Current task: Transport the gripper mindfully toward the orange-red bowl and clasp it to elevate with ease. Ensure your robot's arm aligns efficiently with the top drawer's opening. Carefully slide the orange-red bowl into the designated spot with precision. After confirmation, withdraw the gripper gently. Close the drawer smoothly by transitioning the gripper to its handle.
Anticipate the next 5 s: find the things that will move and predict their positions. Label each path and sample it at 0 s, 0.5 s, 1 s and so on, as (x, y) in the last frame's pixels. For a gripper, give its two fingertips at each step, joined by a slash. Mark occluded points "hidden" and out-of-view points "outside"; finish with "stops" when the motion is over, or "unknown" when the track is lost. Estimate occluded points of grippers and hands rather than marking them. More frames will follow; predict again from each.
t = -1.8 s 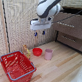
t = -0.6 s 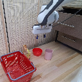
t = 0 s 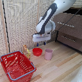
orange-red bowl: (37, 52) (37, 52) (37, 52) (37, 52) (36, 50) (36, 46) (36, 40) (37, 34) (39, 27) (42, 19) (46, 11)
gripper: (44, 44)/(38, 45) (43, 48)/(37, 49) (43, 50)/(37, 51) (42, 51)/(38, 52) (40, 51)/(40, 51) (41, 46)/(41, 46) (41, 41)/(41, 41) (42, 35)/(42, 35) (44, 27)/(44, 27) (47, 20)/(47, 20) (52, 11)/(52, 11)

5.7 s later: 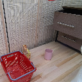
orange-red bowl: (52, 0) hidden hidden (69, 3) (69, 7) hidden hidden hidden hidden hidden hidden
gripper: outside outside outside (76, 3)/(75, 3) (76, 6)/(76, 6) (77, 6)/(73, 5) (79, 2)/(71, 1) (79, 1)/outside outside outside/(68, 0) outside/(69, 2)

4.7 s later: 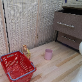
gripper: outside/(68, 1) outside/(70, 3) outside/(70, 6) (76, 3)/(67, 10) (74, 4)/(66, 12) (71, 8)/(65, 16) (66, 14)/(61, 22) (63, 17)/(59, 24) (62, 19)/(59, 27) (63, 22)/(61, 29) (63, 23)/(62, 25)

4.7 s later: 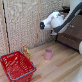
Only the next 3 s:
brown drawer with metal handle: (69, 23) (69, 23) (71, 22) (73, 21) (74, 20) stops
gripper: (63, 22)/(61, 28) (64, 22)/(63, 23) (67, 21)/(67, 22) (71, 20)/(70, 21) (73, 19)/(73, 20) (73, 19)/(72, 21) (72, 19)/(69, 25)

